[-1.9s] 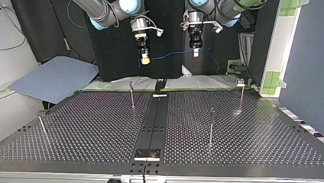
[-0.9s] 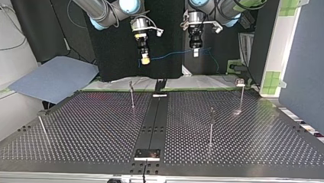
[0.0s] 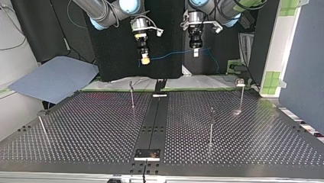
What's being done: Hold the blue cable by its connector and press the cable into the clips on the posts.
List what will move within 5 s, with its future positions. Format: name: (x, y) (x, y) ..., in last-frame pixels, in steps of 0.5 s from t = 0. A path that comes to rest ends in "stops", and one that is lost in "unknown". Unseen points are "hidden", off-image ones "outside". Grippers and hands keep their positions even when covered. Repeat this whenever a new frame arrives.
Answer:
robot's left gripper: (196, 56) (196, 56) (196, 56) (196, 56) (196, 56) (196, 56) (196, 56) (196, 56) (196, 56) (196, 53) (198, 48)
robot's right gripper: (146, 60) (146, 60) (146, 60) (146, 60) (146, 60) (146, 60) (146, 60) (146, 60) (146, 60) (146, 58) (146, 48)

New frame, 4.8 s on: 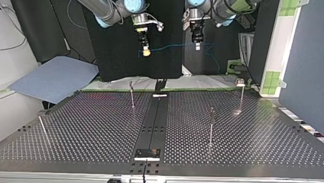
blue cable with connector: (192, 48) (193, 46) (194, 49) (195, 54) (197, 62) (197, 71) (201, 74) (205, 76) (208, 79) (208, 88) (209, 98)
robot's left gripper: (198, 49) (198, 48) (198, 49) (204, 55) (214, 65) (222, 79) (228, 82) (229, 87) (231, 91) (232, 99) (234, 107)
robot's right gripper: (147, 51) (146, 47) (151, 54) (152, 65) (151, 70) (154, 77) (160, 82) (167, 85) (170, 89) (168, 98) (165, 106)

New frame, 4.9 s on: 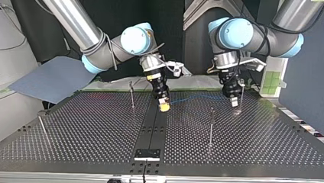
blue cable with connector: (209, 97) (208, 104) (208, 106) (208, 106) (207, 107) (206, 108) (205, 112) (204, 114) (205, 114) (205, 111) (204, 110)
robot's left gripper: (235, 105) (233, 115) (230, 115) (230, 116) (231, 123) (228, 129) (232, 132) (232, 130) (235, 123) (233, 114) (223, 101)
robot's right gripper: (166, 104) (165, 112) (164, 113) (164, 112) (162, 116) (160, 119) (150, 124) (150, 124) (151, 123) (151, 123) (153, 122)

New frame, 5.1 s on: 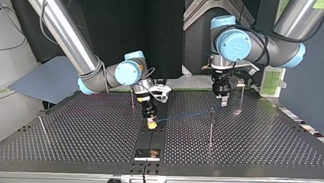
robot's left gripper: (222, 101) (218, 102) (216, 102) (216, 102) (211, 105) (205, 106) (198, 115) (200, 123) (203, 124) (196, 120) (183, 110)
robot's right gripper: (153, 122) (155, 121) (155, 121) (155, 121) (155, 121) (155, 121) (155, 121) (155, 121) (155, 121) (152, 120) (143, 110)

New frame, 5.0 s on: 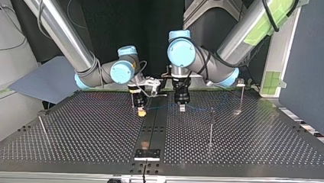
blue cable with connector: (203, 109) (200, 107) (198, 102) (197, 101) (196, 101) (196, 100) (195, 100) (194, 101) stops
robot's left gripper: (183, 110) (172, 102) (165, 93) (159, 84) (153, 80) (150, 76) (152, 75) (151, 74) (147, 76) (143, 77) (142, 81)
robot's right gripper: (143, 110) (139, 98) (131, 93) (128, 84) (123, 76) (122, 73) (120, 74) (119, 75) (112, 77) (117, 78) (115, 79)

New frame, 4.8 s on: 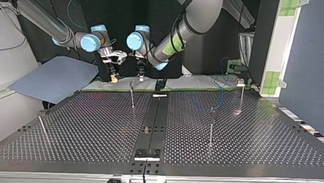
blue cable with connector: (193, 102) (192, 102) (192, 102) (191, 101) (191, 102) (191, 103) (190, 104) stops
robot's left gripper: (142, 81) (140, 81) (139, 83) (137, 81) (138, 83) (137, 87) (139, 90) (139, 94) (140, 100) (142, 101) (146, 99)
robot's right gripper: (116, 78) (114, 81) (112, 82) (112, 83) (112, 84) (111, 85) (110, 86) (110, 88) (107, 93) stops

